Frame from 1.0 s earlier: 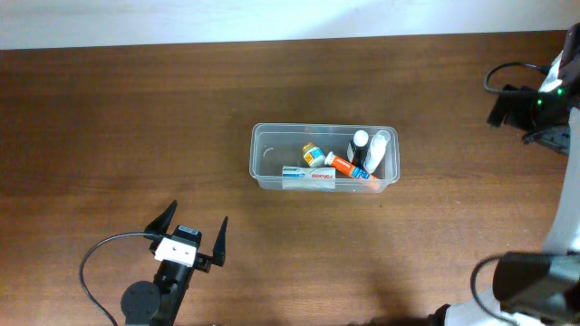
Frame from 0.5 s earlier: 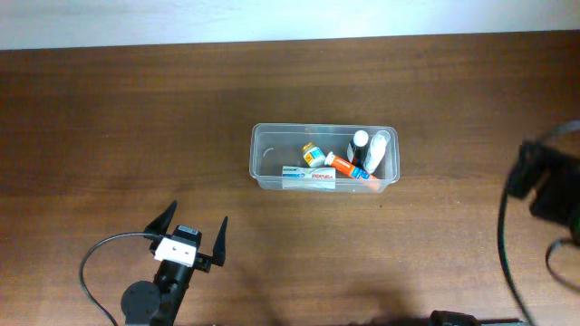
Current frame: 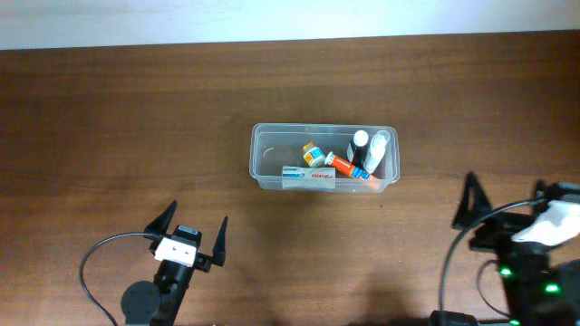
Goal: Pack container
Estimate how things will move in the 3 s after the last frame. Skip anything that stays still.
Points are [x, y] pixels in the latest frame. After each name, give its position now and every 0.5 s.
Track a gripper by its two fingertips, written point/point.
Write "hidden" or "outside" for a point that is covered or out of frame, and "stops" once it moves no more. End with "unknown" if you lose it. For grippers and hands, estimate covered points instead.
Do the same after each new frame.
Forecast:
robot's right gripper: [468, 172]/[528, 180] [431, 186]/[484, 181] [438, 183]/[487, 184] [430, 188]/[474, 194] [426, 193]/[468, 200] stops

